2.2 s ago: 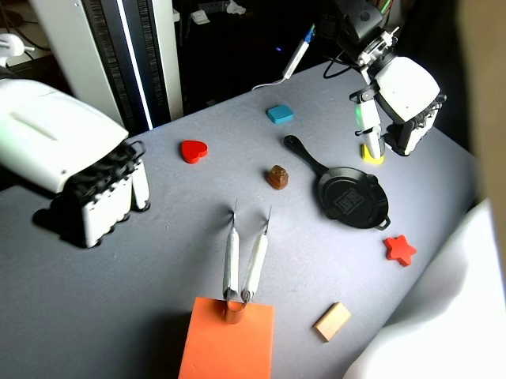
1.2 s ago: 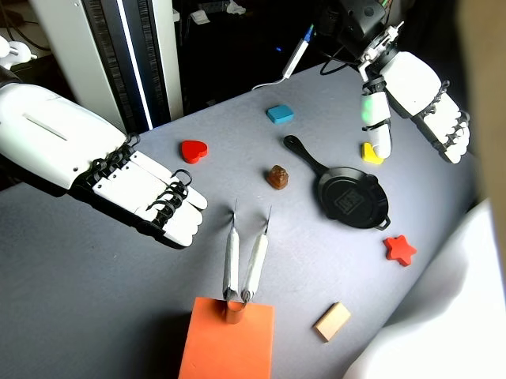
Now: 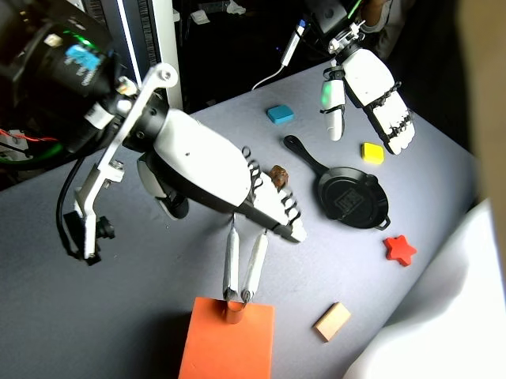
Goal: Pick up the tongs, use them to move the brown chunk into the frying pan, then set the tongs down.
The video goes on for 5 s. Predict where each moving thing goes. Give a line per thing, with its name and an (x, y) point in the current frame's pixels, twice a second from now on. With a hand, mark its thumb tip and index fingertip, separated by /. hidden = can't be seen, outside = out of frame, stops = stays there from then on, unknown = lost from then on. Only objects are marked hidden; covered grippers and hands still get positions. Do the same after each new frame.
white-handled metal tongs: (244, 265) (244, 265) (244, 265) (244, 265) (244, 265) (243, 265) (242, 264) (243, 247) (246, 213) (245, 187) (247, 166)
left robot hand: (179, 213)/(291, 215) (189, 226)/(296, 231) (199, 238)/(300, 248) (207, 250)/(304, 263) (209, 261)/(301, 275) (211, 269)/(297, 283) (214, 271)/(292, 284) (222, 265)/(289, 278) (225, 243)/(284, 260) (208, 208)/(272, 232) (196, 179)/(262, 208)
right robot hand: (335, 138)/(395, 152) (330, 137)/(389, 151) (325, 135)/(383, 151) (322, 134)/(380, 151) (319, 134)/(378, 152) (316, 135)/(375, 154) (312, 135)/(370, 156) stops

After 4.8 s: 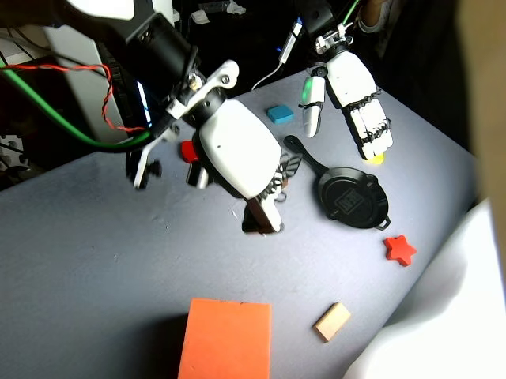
white-handled metal tongs: (245, 171) (249, 159) (249, 162) (249, 165) (247, 171) (243, 180) (241, 183) (241, 183) (243, 177) (247, 166) (293, 167)
brown chunk: (277, 177) (277, 177) (277, 177) (277, 177) (277, 177) (277, 176) (276, 176) (275, 175) (281, 174) (291, 172) (333, 168)
left robot hand: (198, 184)/(265, 212) (191, 171)/(257, 204) (197, 174)/(257, 205) (202, 177)/(258, 206) (204, 183)/(255, 210) (200, 194)/(249, 219) (198, 198)/(242, 220) (198, 198)/(236, 216) (202, 193)/(234, 208) (207, 185)/(231, 196) (260, 187)/(281, 197)
right robot hand: (310, 136)/(368, 158) (311, 136)/(369, 158) (320, 133)/(378, 153) (329, 131)/(386, 149) (334, 129)/(391, 146) (334, 129)/(391, 145) (333, 129)/(391, 145) (333, 129)/(391, 145) (334, 129)/(393, 145) (336, 129)/(395, 144) (341, 128)/(401, 142)

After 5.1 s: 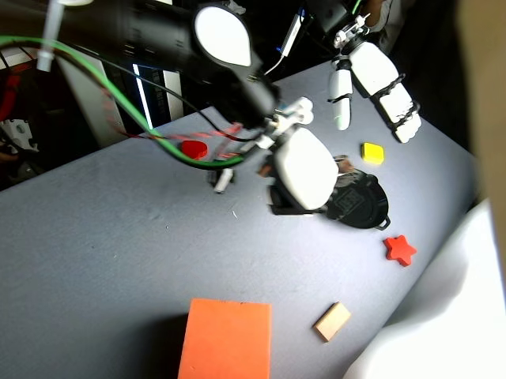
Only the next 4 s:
white-handled metal tongs: (304, 167) (322, 180) (324, 187) (326, 194) (326, 192) (281, 208) (256, 230) stops
brown chunk: (343, 167) (355, 178) (356, 184) (356, 191) (357, 197) stops
left robot hand: (273, 188)/(294, 198) (291, 197)/(314, 209) (291, 200)/(318, 220) (291, 202)/(322, 230) (287, 197)/(326, 233) (257, 178)/(310, 213) (237, 180)/(293, 211) (216, 183)/(276, 210) (194, 183)/(259, 205)
right robot hand: (342, 128)/(402, 141) (359, 128)/(421, 137) (360, 128)/(421, 136) (361, 127)/(422, 136) (361, 127)/(422, 136) (344, 131)/(406, 144) (316, 138)/(380, 159) (296, 139)/(360, 165) (284, 136)/(346, 165)

